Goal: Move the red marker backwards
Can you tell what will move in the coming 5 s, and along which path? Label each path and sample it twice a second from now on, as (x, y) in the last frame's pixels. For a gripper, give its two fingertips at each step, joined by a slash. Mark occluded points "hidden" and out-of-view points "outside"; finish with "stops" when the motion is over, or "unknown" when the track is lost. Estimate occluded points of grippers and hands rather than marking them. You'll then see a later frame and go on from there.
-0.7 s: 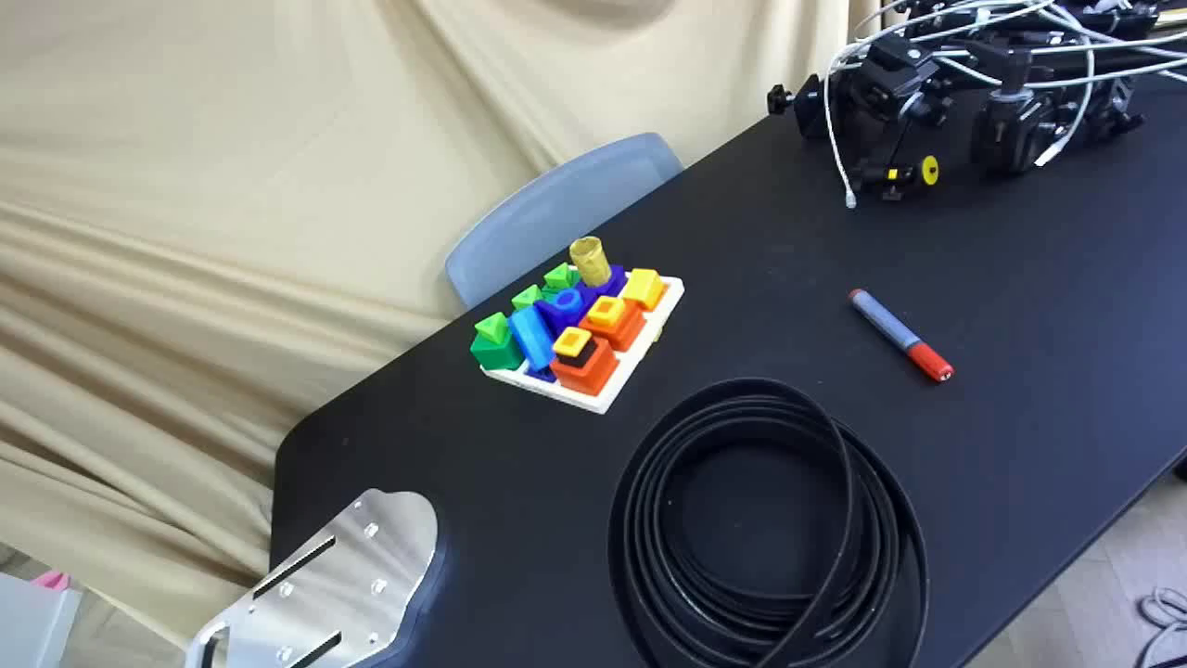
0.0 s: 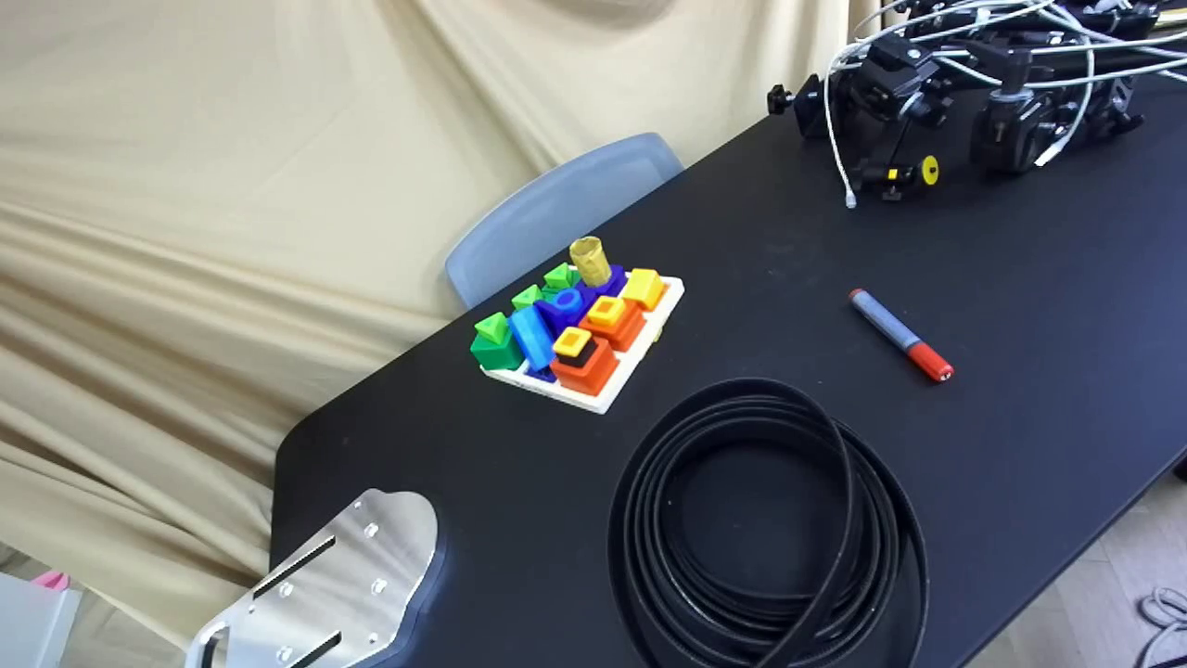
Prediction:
red marker with grey barrel: (901, 336) (901, 336) (901, 336) (901, 336) (901, 336) (901, 336) (901, 336) (901, 336) (897, 338) (879, 336) (860, 297)
black robot gripper: outside outside outside (958, 118)/(1056, 66) (926, 181)/(1022, 129) (893, 244)/(988, 192) (866, 299)/(958, 249) (851, 329)/(935, 289) (850, 348)/(906, 320) (863, 343)/(882, 326) (841, 305)/(856, 287)

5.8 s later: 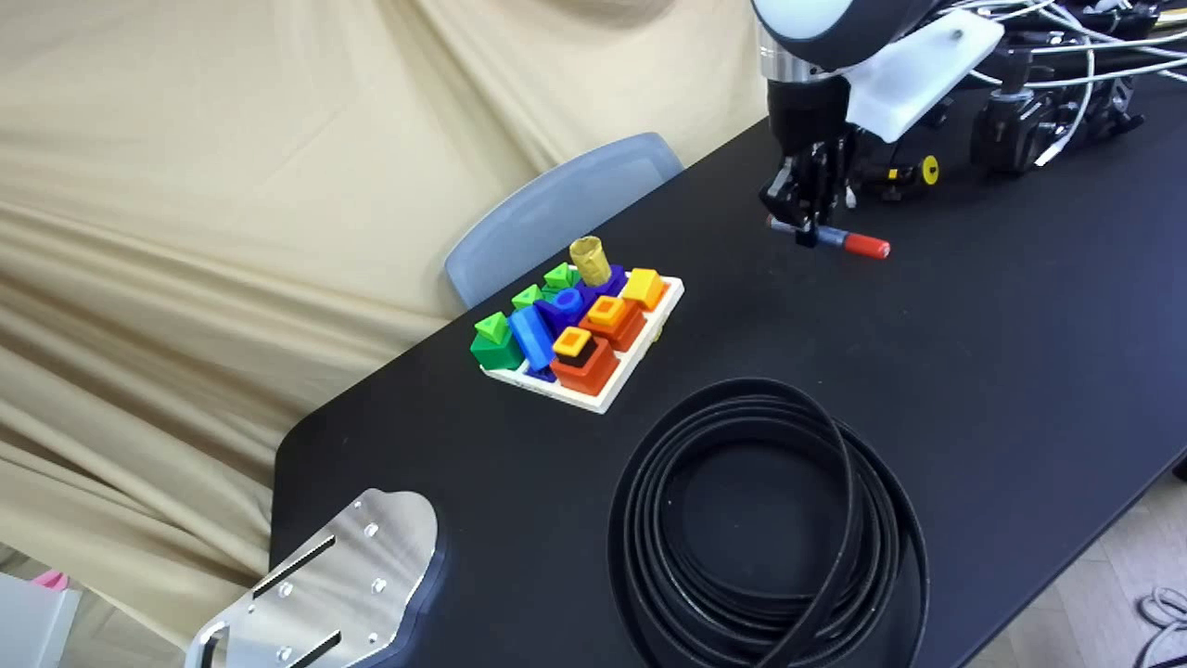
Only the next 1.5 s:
red marker with grey barrel: (829, 236) (815, 252) (798, 263) (791, 267)
black robot gripper: (805, 243)/(816, 225) (792, 260)/(803, 241) (777, 270)/(789, 253) (758, 277)/(788, 250)

